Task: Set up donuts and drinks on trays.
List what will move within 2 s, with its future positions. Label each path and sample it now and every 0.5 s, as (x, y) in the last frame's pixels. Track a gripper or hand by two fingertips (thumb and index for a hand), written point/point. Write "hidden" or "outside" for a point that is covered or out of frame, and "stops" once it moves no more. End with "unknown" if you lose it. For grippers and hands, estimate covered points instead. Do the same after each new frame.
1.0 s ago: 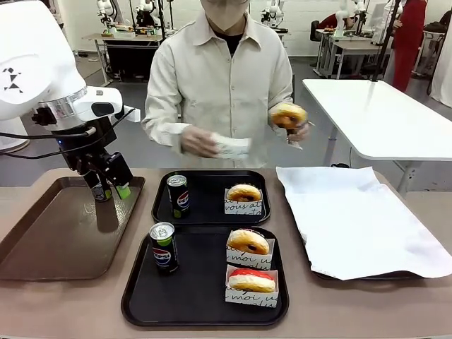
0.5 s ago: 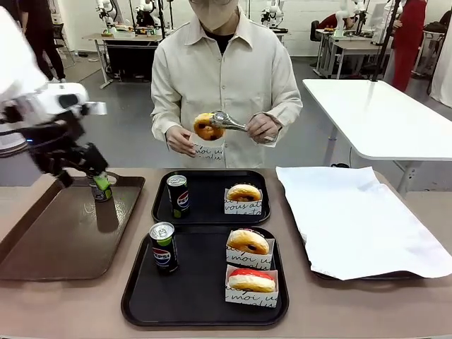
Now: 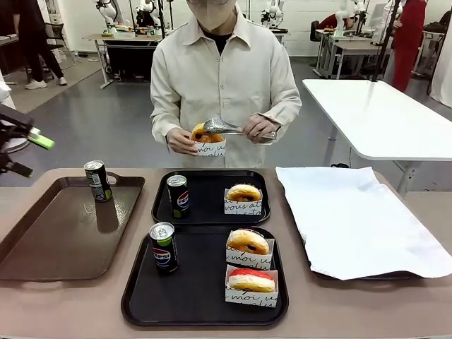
glazed donut: (207, 135) (222, 156) (236, 170) (242, 175) (242, 175)
white paper donut holder: (208, 147) (225, 167) (236, 177) (241, 182) (241, 182)
metal tongs: (237, 130) (285, 124) (290, 122) (283, 120) (271, 121)
hand on the left: (193, 136)/(196, 144) (209, 155)/(213, 164) (212, 162)/(213, 170) outside outside
hand on the right: (243, 128)/(244, 134) (280, 124)/(285, 129) (283, 123)/(289, 131) (275, 124)/(281, 131) (264, 126)/(270, 133)
robot's left gripper: (54, 150)/(35, 175) (6, 150)/(3, 179) outside outside outside

